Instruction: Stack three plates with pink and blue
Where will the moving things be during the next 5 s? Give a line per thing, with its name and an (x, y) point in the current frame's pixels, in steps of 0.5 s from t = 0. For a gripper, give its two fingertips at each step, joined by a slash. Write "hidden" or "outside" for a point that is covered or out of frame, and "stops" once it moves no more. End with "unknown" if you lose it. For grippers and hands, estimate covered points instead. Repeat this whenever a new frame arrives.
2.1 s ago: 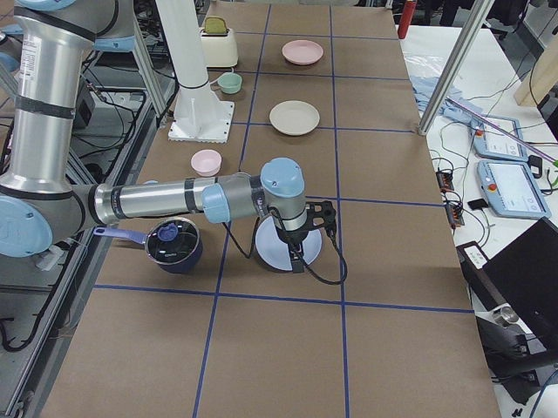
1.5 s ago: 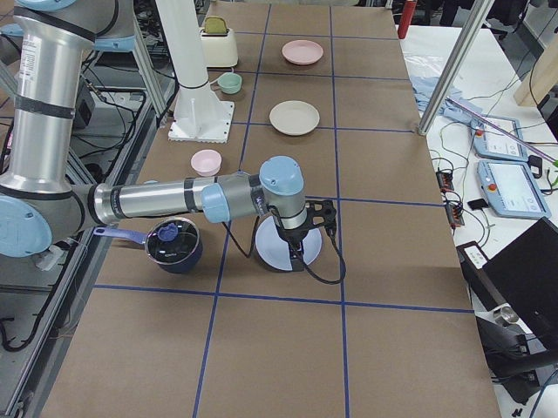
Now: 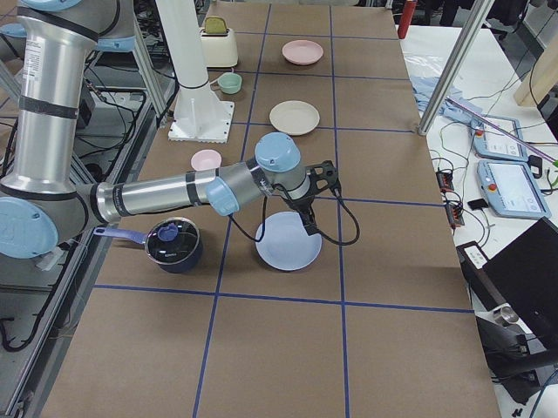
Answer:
pink plate: (303, 52) (303, 52) (303, 52) (302, 53) (302, 54) (308, 52) (312, 55) (306, 82) (300, 103) (297, 109) (295, 115)
robot's left gripper: outside (320, 25)/(313, 30) (313, 41)/(309, 48) (309, 47)/(305, 54) (308, 52)/(307, 53) (312, 47)/(311, 47) (321, 45)/(321, 45) (316, 72)/(316, 72) (304, 95)/(304, 95) (299, 101)/(299, 102) (300, 98)/(297, 102)

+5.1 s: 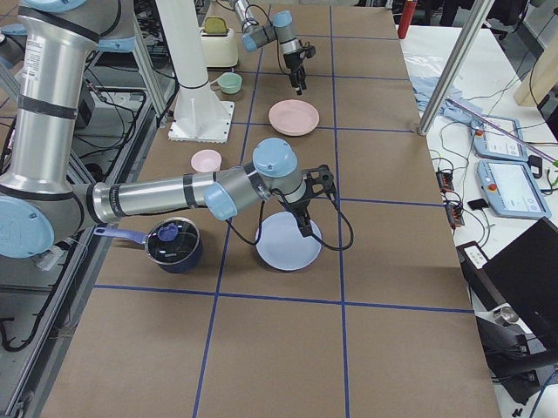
blue plate: (289, 241) (289, 241) (289, 241) (289, 241) (289, 241) (289, 240) (289, 239) (289, 237) (297, 210) (305, 184) (305, 160)
robot's left gripper: (302, 94)/(298, 99) (315, 78)/(307, 84) (316, 76)/(307, 82) (316, 76)/(307, 82) (316, 75)/(307, 82) (316, 76)/(307, 82) (315, 76)/(307, 83) (315, 76)/(307, 83) (315, 76)/(307, 83) (315, 76)/(307, 83) (319, 72)/(310, 78)
robot's right gripper: (301, 204)/(309, 231) (300, 216)/(302, 241) (296, 237)/(297, 261) (291, 252)/(291, 273) (289, 258)/(289, 273) (289, 266)/(289, 270) (290, 265)/(290, 270) (290, 265)/(290, 270) (291, 264)/(292, 266) (299, 226)/(299, 227) (318, 166)/(318, 167)

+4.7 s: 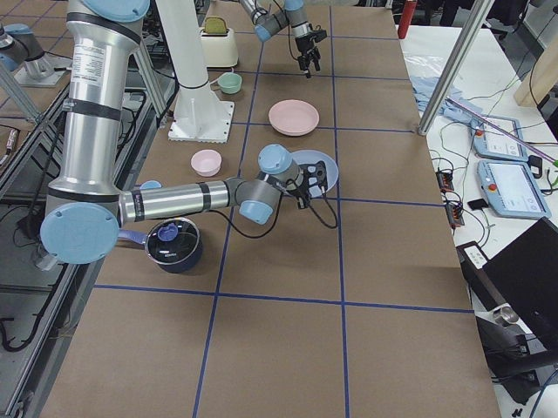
blue plate: (309, 173) (303, 151) (297, 129) (293, 112) stops
robot's left gripper: (315, 76)/(307, 83) (325, 62)/(316, 68) (335, 35)/(325, 43) (336, 33)/(325, 41) (335, 33)/(325, 41) (331, 27)/(322, 35) (327, 14)/(321, 23) outside/(319, 7) outside outside outside/(307, 3)
robot's right gripper: (309, 199)/(309, 200) (317, 151)/(317, 151) (302, 130)/(302, 131) (290, 126)/(290, 127) (297, 118)/(296, 130) (319, 121)/(319, 138) (335, 173)/(341, 192) (311, 239)/(317, 265) (288, 268)/(291, 298) (284, 271)/(286, 301) (284, 271)/(286, 301)

